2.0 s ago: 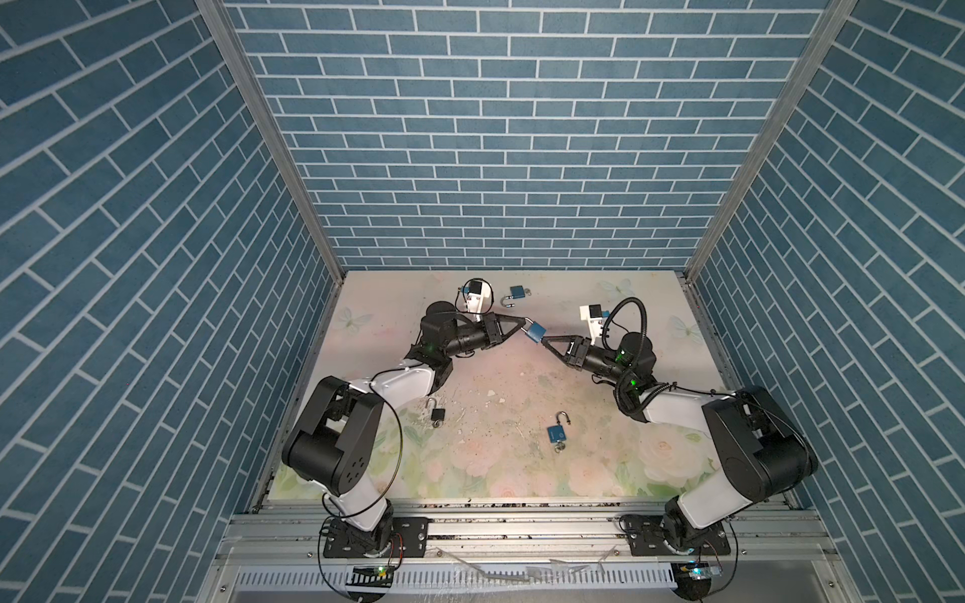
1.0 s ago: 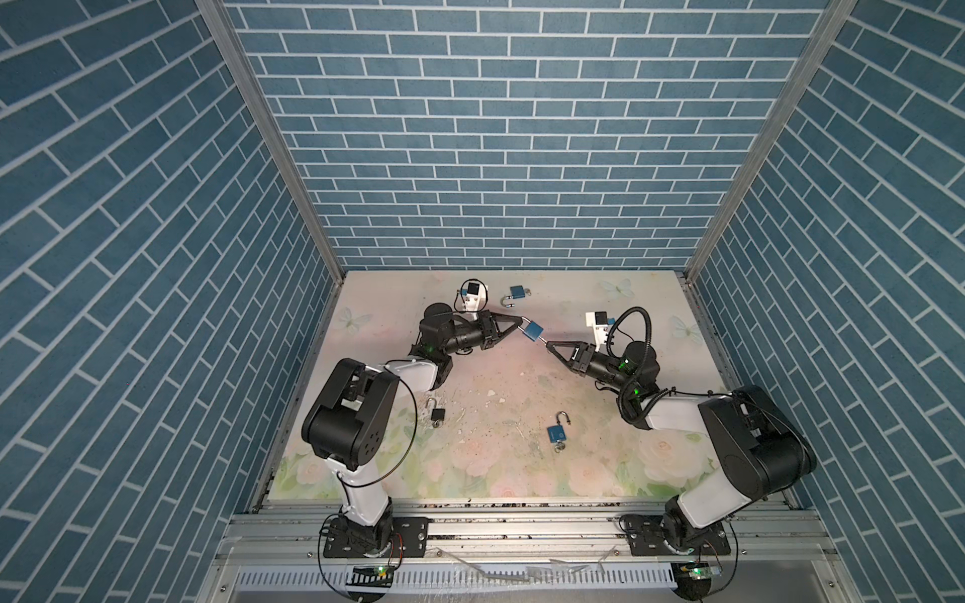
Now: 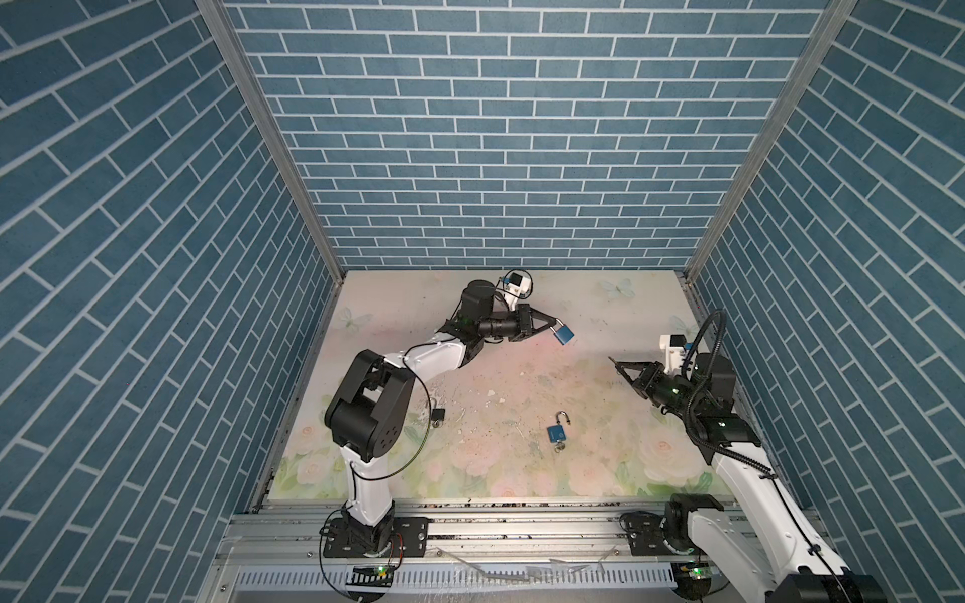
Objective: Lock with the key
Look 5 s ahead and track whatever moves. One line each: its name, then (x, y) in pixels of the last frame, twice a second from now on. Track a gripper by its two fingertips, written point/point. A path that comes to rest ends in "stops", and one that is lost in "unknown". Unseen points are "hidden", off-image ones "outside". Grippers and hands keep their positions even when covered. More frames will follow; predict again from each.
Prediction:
blue padlock: (562, 332) (584, 356) (601, 366) (605, 370) stops
small silver key: (614, 360) (633, 380) (645, 393) (648, 398) (647, 399) (647, 401) (645, 402) (643, 398) (633, 386) (623, 374) (616, 367)
robot's left gripper: (555, 322)/(556, 321) (582, 349)/(583, 348) (599, 358)/(600, 358) (602, 359)/(604, 358) (600, 363)/(602, 363) (599, 364)/(601, 363) (594, 365)/(602, 363) (573, 341)/(585, 339) (539, 288)/(555, 286) (469, 340)/(488, 336) (452, 369)/(473, 364)
robot's right gripper: (617, 366)/(617, 367) (637, 383)/(638, 384) (648, 391)/(649, 392) (649, 398)/(650, 399) (648, 400)/(649, 401) (648, 401)/(648, 403) (647, 403)/(647, 404) (646, 399)/(647, 400) (636, 375)/(637, 376) (621, 368)/(621, 369) (615, 366)/(616, 367)

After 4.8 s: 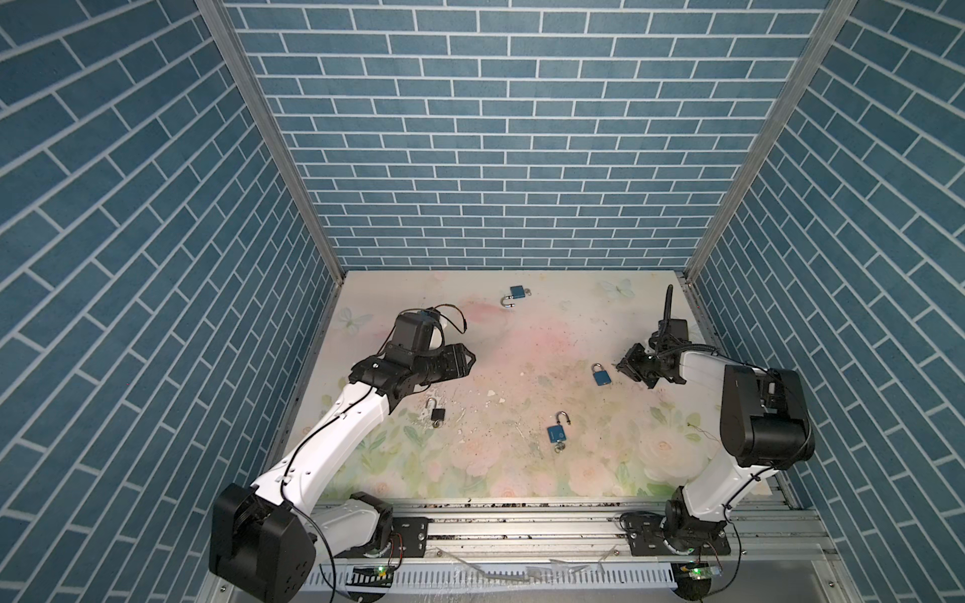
robot's left gripper: (454, 363)/(474, 358) (450, 372)/(471, 367) (446, 374)/(468, 369) (442, 376)/(465, 371) (423, 374)/(459, 367) (409, 371)/(447, 363) (388, 385)/(428, 370) (386, 413)/(426, 398) (402, 426)/(440, 416) (424, 417)/(453, 414) (429, 412)/(454, 410)
robot's right gripper: (616, 367)/(617, 368) (615, 367)/(616, 368) (612, 370)/(614, 372) (611, 369)/(615, 374) (616, 369)/(637, 386) (635, 345)/(670, 361) (610, 345)/(649, 348) (579, 373)/(621, 366) (580, 386)/(622, 390) stops

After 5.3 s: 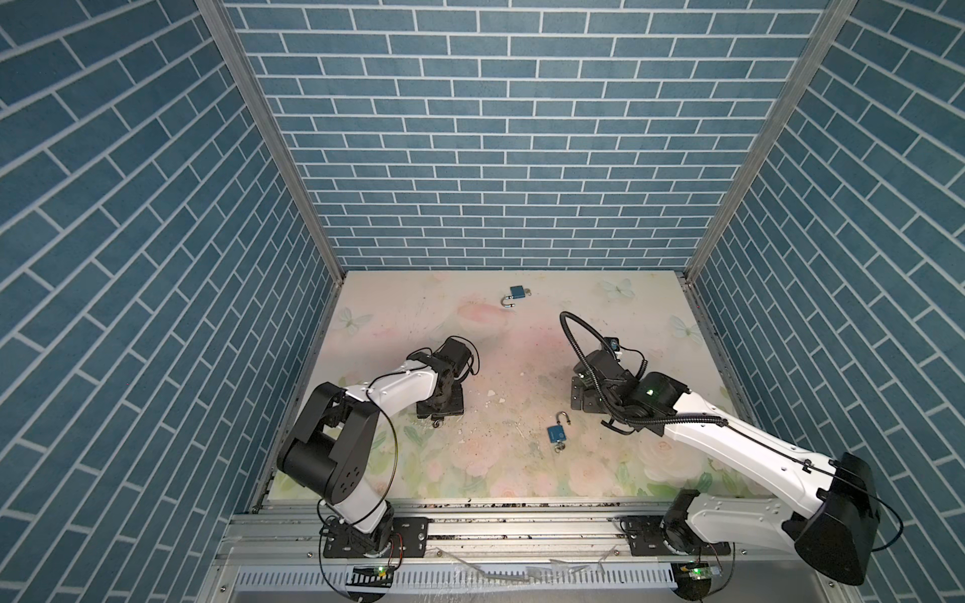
small black padlock: (437, 412) (437, 412) (439, 412) (445, 399) (451, 387) (462, 373) (470, 351) stops
robot's left gripper: (430, 412)/(454, 410) (429, 415)/(451, 412) (434, 413)/(450, 411) (437, 414)/(450, 412) (446, 386)/(459, 383) (460, 371)/(470, 364) (466, 351)/(475, 342) stops
robot's right gripper: (576, 389)/(618, 391) (575, 389)/(617, 391) (576, 389)/(618, 391) (585, 395)/(627, 400) (581, 391)/(619, 396) (522, 384)/(551, 381) (495, 371)/(515, 365) (474, 358)/(491, 351) (468, 358)/(480, 353) stops

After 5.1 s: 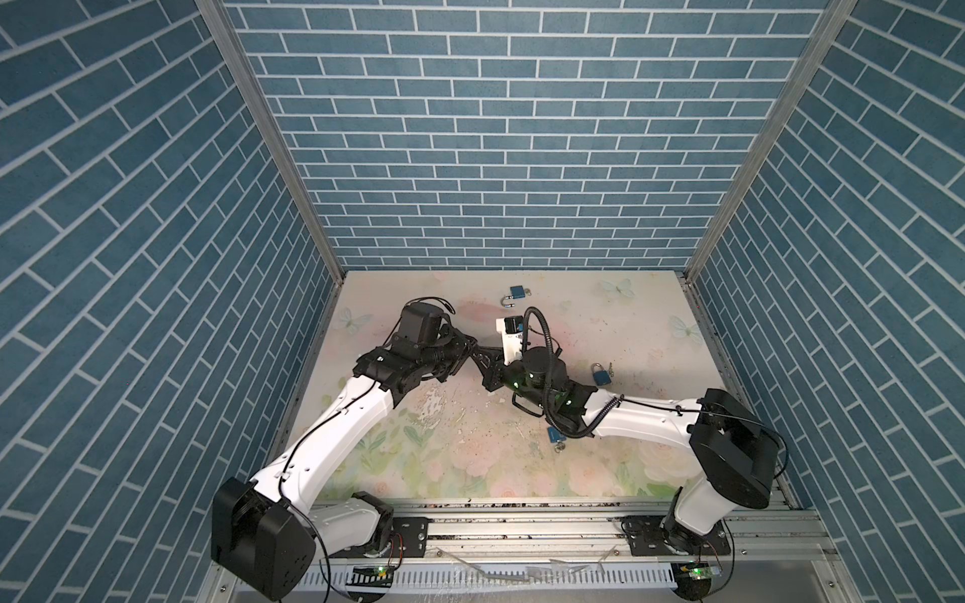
small black padlock: (469, 347) (468, 347) (469, 346) (499, 346) (501, 351) (495, 354) stops
robot's left gripper: (469, 351)/(475, 341) (468, 350)/(474, 339) (464, 354)/(475, 334) (447, 360)/(463, 336) (459, 384)/(477, 365) (465, 379)/(479, 368) (468, 371)/(480, 360) (469, 369)/(480, 359) (470, 354)/(480, 345) (470, 350)/(481, 341) (473, 344)/(482, 334)
robot's right gripper: (471, 351)/(473, 350) (468, 350)/(471, 349) (468, 348)/(471, 347) (507, 346)/(510, 345) (508, 361)/(510, 360) (501, 356)/(503, 355) stops

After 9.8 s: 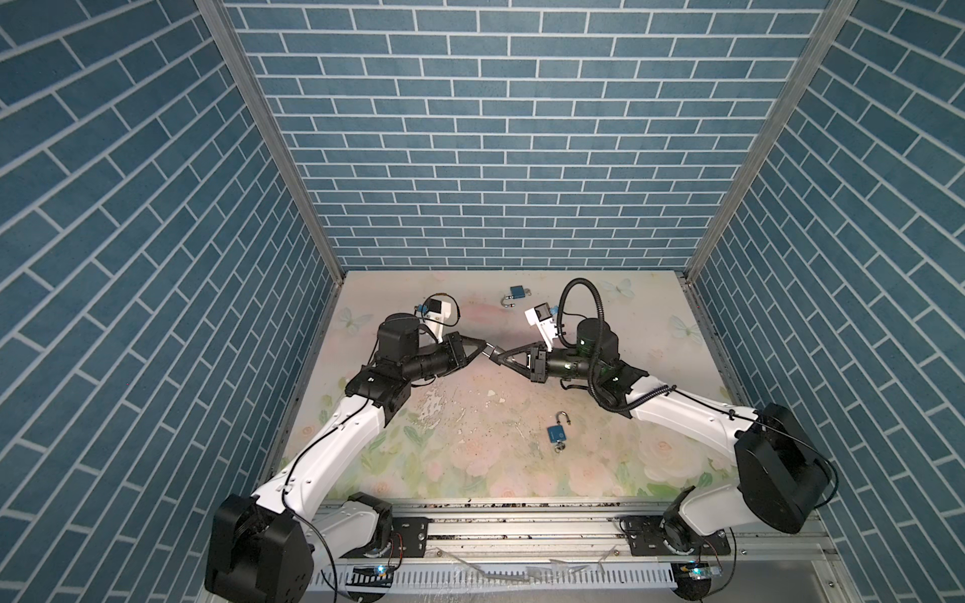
small black padlock: (495, 354) (496, 357) (498, 348) (508, 341) (520, 339) (534, 335) stops
robot's left gripper: (484, 345)/(486, 344) (485, 348)/(486, 348) (484, 341)/(485, 341) (497, 336)/(498, 336) (510, 335)/(511, 335) (523, 333)/(524, 333) (526, 334)/(527, 334) (527, 337)/(527, 338) (528, 340)/(529, 341) (522, 336)/(522, 336) (524, 330)/(525, 330)
robot's right gripper: (499, 358)/(500, 357) (501, 360)/(502, 359) (500, 349)/(501, 350) (514, 342)/(514, 343) (527, 340)/(527, 340) (537, 337)/(538, 338) (541, 336)/(541, 337) (541, 335)/(540, 336) (541, 331)/(541, 332) stops

